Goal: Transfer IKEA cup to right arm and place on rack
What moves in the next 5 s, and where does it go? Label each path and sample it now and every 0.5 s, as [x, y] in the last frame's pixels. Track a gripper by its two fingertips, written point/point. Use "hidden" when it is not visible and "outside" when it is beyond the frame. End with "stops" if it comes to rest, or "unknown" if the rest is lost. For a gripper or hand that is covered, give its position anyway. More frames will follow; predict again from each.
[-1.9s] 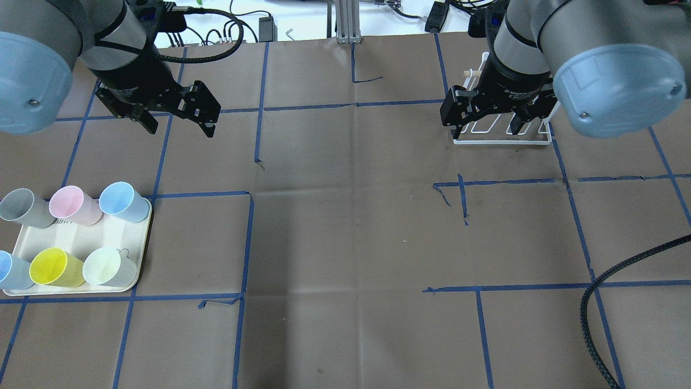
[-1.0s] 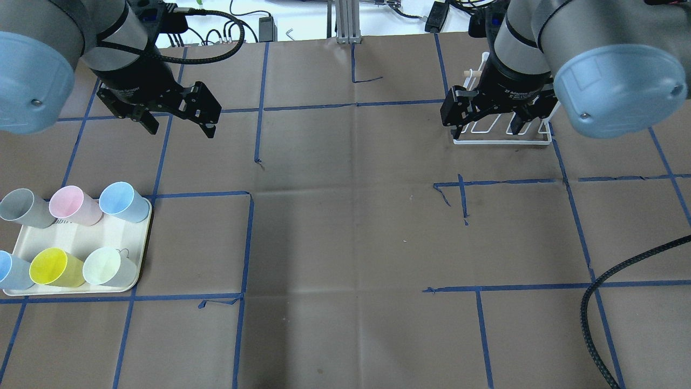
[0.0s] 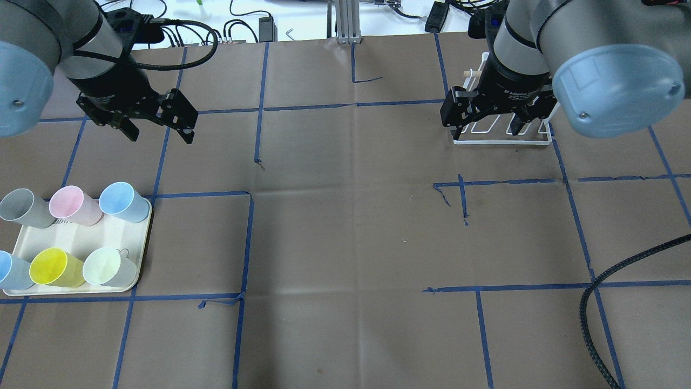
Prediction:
light blue cup: [124, 202] [124, 202] [124, 202] [124, 202] [124, 202] [124, 202] [124, 202] [121, 202] [106, 187] [83, 149] [119, 105]
robot's left gripper: [139, 138]/[189, 140] [87, 156]/[135, 157] [71, 174]/[116, 175] [94, 183]/[135, 185] [107, 188]/[146, 189] [114, 200]/[150, 201] [116, 203]/[148, 203] [128, 203]/[135, 203] [116, 184]/[117, 184] [89, 143]/[90, 143] [103, 112]/[105, 112]
robot's right gripper: [456, 136]/[510, 132] [456, 136]/[509, 133] [456, 136]/[509, 133] [456, 136]/[509, 133] [455, 136]/[509, 133] [455, 136]/[509, 132] [455, 136]/[509, 132] [455, 136]/[509, 132] [455, 135]/[509, 132] [454, 130]/[507, 127] [438, 113]/[490, 115]

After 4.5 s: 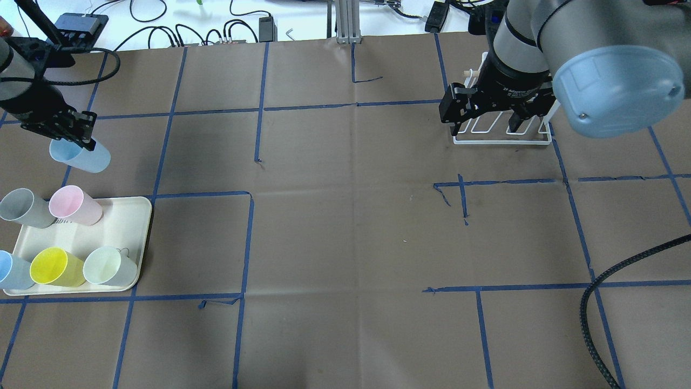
light blue cup: [80, 153] [116, 109] [152, 64] [197, 28] [255, 25] [302, 42] [326, 52] [339, 55] stops
robot's left gripper: [91, 147]/[92, 147] [100, 115]/[101, 115] [154, 67]/[155, 67] [201, 25]/[202, 25] [259, 42]/[260, 43] [302, 58]/[303, 59] [329, 72]/[330, 73] [338, 74]/[339, 75] stops
robot's right gripper: [454, 131]/[508, 129] [440, 114]/[492, 116] [425, 110]/[474, 119] [397, 77]/[438, 102] [381, 37]/[406, 81] [388, 18]/[390, 72] [372, 44]/[377, 92] [358, 39]/[367, 86] [353, 36]/[361, 81] [351, 30]/[358, 75] [349, 26]/[356, 71]

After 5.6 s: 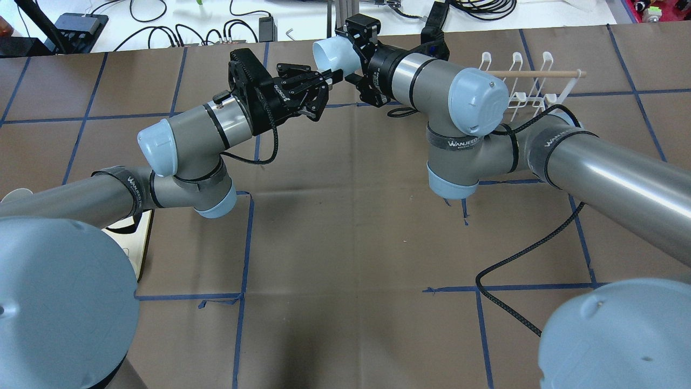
light blue cup: [341, 54] [340, 55] [342, 52] [344, 49] [377, 24] [423, 14] [461, 18] [486, 24] [490, 30] [488, 42] [482, 64]
robot's left gripper: [341, 72]/[342, 73] [341, 71]/[342, 73] [337, 63]/[345, 73] [312, 54]/[337, 79] [264, 44]/[289, 63] [233, 16]/[260, 21] [223, 36]/[257, 34] [202, 78]/[242, 73] [170, 100]/[217, 97] [152, 152]/[202, 151] [95, 191]/[146, 192]
robot's right gripper: [340, 32]/[348, 75] [338, 37]/[344, 70] [338, 35]/[344, 68] [342, 26]/[348, 60] outside/[385, 27] outside/[436, 13] outside/[487, 4] [473, 11]/[501, 10] [475, 22]/[503, 21] [474, 32]/[502, 32] [470, 37]/[508, 36]

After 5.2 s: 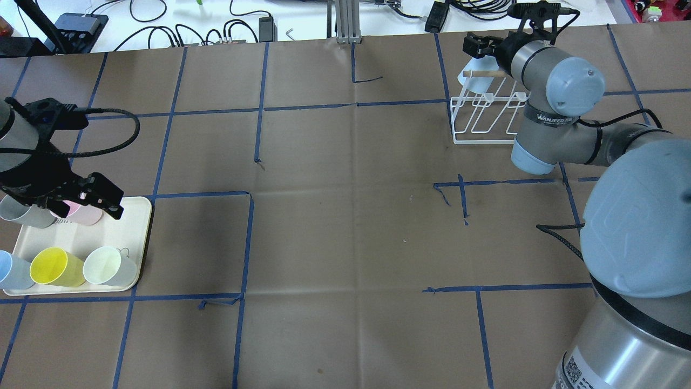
pale white cup: [110, 267] [110, 267] [110, 267] [110, 267] [110, 267] [109, 268] [99, 265] [86, 223] [76, 165] [116, 109] [162, 65]
robot's left gripper: [71, 213]/[121, 214] [55, 245]/[101, 248] [72, 254]/[116, 254] [91, 259]/[133, 258] [100, 265]/[140, 263] [102, 272]/[135, 271] [114, 268]/[117, 268] [102, 232]/[104, 232] [88, 163]/[90, 163] [123, 106]/[124, 106] [168, 67]/[169, 67]
robot's right gripper: [470, 36]/[508, 35] [466, 21]/[506, 19] outside outside/[449, 21] [385, 9]/[401, 53] [383, 15]/[384, 64] stops

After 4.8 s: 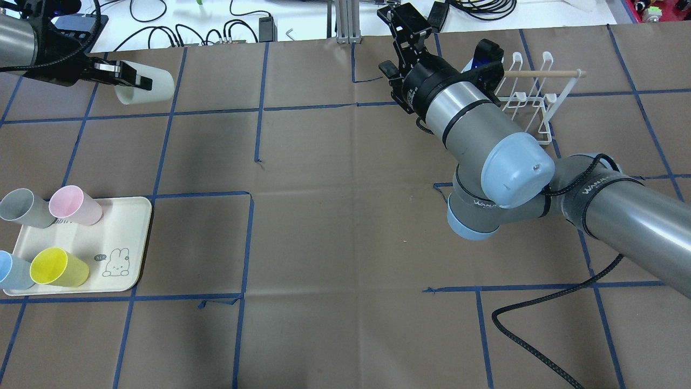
pale white cup: [145, 84] [180, 49] [223, 28] [271, 32] [311, 55] [337, 69] stops
robot's left gripper: [149, 85]/[150, 85] [184, 50]/[185, 51] [224, 29]/[224, 30] [282, 43]/[282, 44] [318, 74]/[318, 75] [342, 87]/[343, 88] stops
robot's right gripper: [383, 12]/[384, 61] [383, 12]/[384, 61] [384, 12]/[384, 61] [384, 17]/[384, 65] [379, 30]/[380, 78] [371, 45]/[373, 90] [370, 52]/[372, 96] [364, 47]/[367, 91] [353, 44]/[357, 88] [349, 43]/[354, 86] [344, 44]/[349, 87]

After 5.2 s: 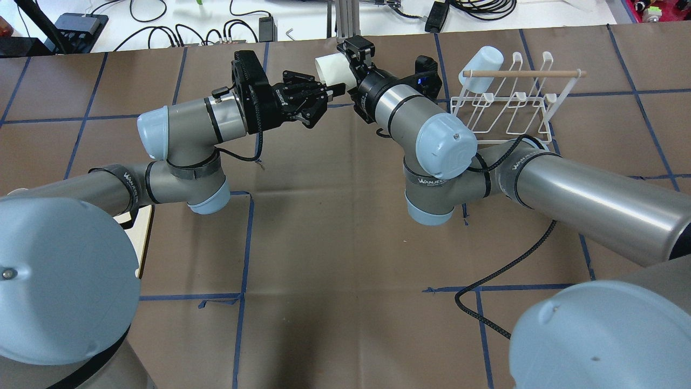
pale white cup: [342, 71] [342, 71] [341, 71] [350, 67] [377, 55] [404, 43] [445, 31] [495, 27] [538, 26] [554, 28] [558, 29]
robot's left gripper: [344, 86]/[345, 87] [344, 85]/[345, 86] [336, 74]/[346, 88] [315, 65]/[336, 91] [278, 58]/[299, 81] [252, 47]/[278, 56] [234, 71]/[266, 67] [212, 91]/[251, 84] [178, 88]/[224, 81] [171, 102]/[219, 95] [166, 123]/[216, 115]
robot's right gripper: [343, 46]/[348, 85] [341, 49]/[345, 80] [341, 49]/[345, 80] [341, 48]/[345, 79] [352, 41]/[356, 72] [401, 17]/[411, 46] [442, 4]/[462, 25] [486, 4]/[514, 15] [529, 6]/[561, 7] [539, 14]/[570, 12] [542, 21]/[572, 20]

